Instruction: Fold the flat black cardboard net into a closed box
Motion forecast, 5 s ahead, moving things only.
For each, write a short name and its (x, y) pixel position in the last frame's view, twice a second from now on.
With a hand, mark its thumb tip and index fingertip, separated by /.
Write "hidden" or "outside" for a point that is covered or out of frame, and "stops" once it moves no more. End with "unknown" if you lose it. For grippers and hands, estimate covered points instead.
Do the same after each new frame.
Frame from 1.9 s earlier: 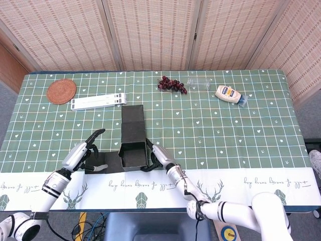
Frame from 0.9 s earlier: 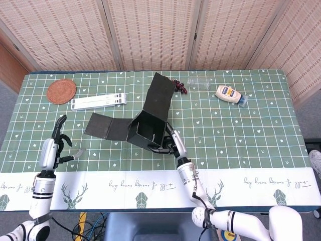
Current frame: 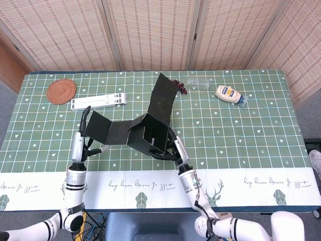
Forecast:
black cardboard box: (143, 123) (143, 125) (141, 128) (142, 129) (141, 132) (141, 135) (142, 139) (142, 143) (142, 145) (140, 148) (139, 148)
left robot hand: (110, 146)/(90, 106) (109, 145)/(87, 104) (102, 145)/(79, 104) (107, 148)/(89, 104) (121, 148)/(111, 112) (127, 154)/(128, 129) (130, 157)/(136, 139) (132, 162)/(143, 149) (133, 164)/(143, 153) (130, 165)/(139, 155) (129, 166)/(136, 156)
right robot hand: (150, 153)/(169, 128) (149, 155)/(168, 130) (148, 157)/(165, 132) (144, 159)/(161, 133) (142, 164)/(156, 137) (143, 168)/(154, 140) (145, 170)/(154, 143) (147, 173)/(154, 146) (147, 174)/(153, 147) stops

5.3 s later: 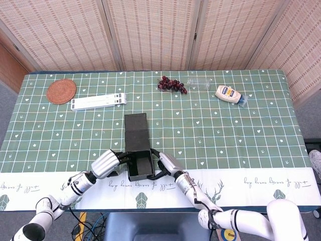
black cardboard box: (138, 148) (139, 149) (139, 149) (139, 148) (146, 141) (142, 141) stops
left robot hand: (128, 166)/(135, 156) (129, 168)/(136, 160) (131, 169)/(137, 162) (130, 168)/(135, 160) (124, 169)/(133, 148) (118, 165)/(120, 137) (112, 161)/(107, 129) (111, 163)/(103, 130) (113, 170)/(105, 138) (121, 174)/(114, 144) (131, 173)/(125, 142)
right robot hand: (147, 177)/(150, 149) (148, 178)/(151, 150) (148, 179)/(152, 150) (148, 178)/(151, 149) (152, 171)/(158, 144) (149, 170)/(154, 141) (148, 174)/(151, 142) (157, 177)/(159, 144) (174, 164)/(177, 127) (183, 158)/(187, 119) (186, 158)/(191, 120)

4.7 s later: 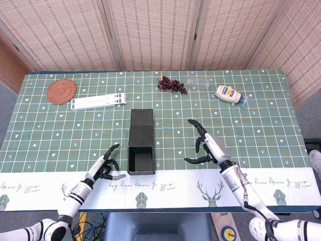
black cardboard box: (141, 144) (143, 142) (144, 140) (142, 137) (140, 136) (145, 142) (143, 159) (140, 160) (137, 159) stops
left robot hand: (125, 175)/(119, 145) (135, 171)/(128, 140) (136, 170)/(130, 142) (134, 168)/(129, 144) (130, 168)/(126, 143) (130, 174)/(129, 147) (133, 176)/(129, 148) (129, 172)/(127, 146) (124, 169)/(122, 142) (119, 167)/(112, 136) (111, 160)/(100, 130)
right robot hand: (184, 159)/(188, 120) (188, 158)/(193, 119) (188, 160)/(192, 123) (187, 160)/(192, 125) (179, 155)/(184, 122) (161, 147)/(165, 114) (143, 141)/(153, 110) (137, 148)/(141, 114) (132, 160)/(127, 125) (134, 162)/(122, 133) (136, 159)/(123, 141)

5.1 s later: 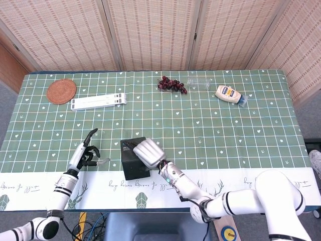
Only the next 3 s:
black cardboard box: (135, 159) (134, 155) (133, 151) (133, 150) (136, 151) (140, 156) (140, 156)
left robot hand: (110, 159)/(97, 129) (107, 159)/(94, 128) (107, 159)/(94, 128) (107, 158)/(94, 127) (102, 157)/(90, 125) (88, 157)/(78, 124) (64, 162)/(58, 130)
right robot hand: (136, 158)/(123, 143) (137, 158)/(125, 145) (136, 158)/(129, 148) (137, 157)/(129, 147) (149, 154)/(141, 142) (190, 149)/(179, 129) (230, 153)/(222, 132)

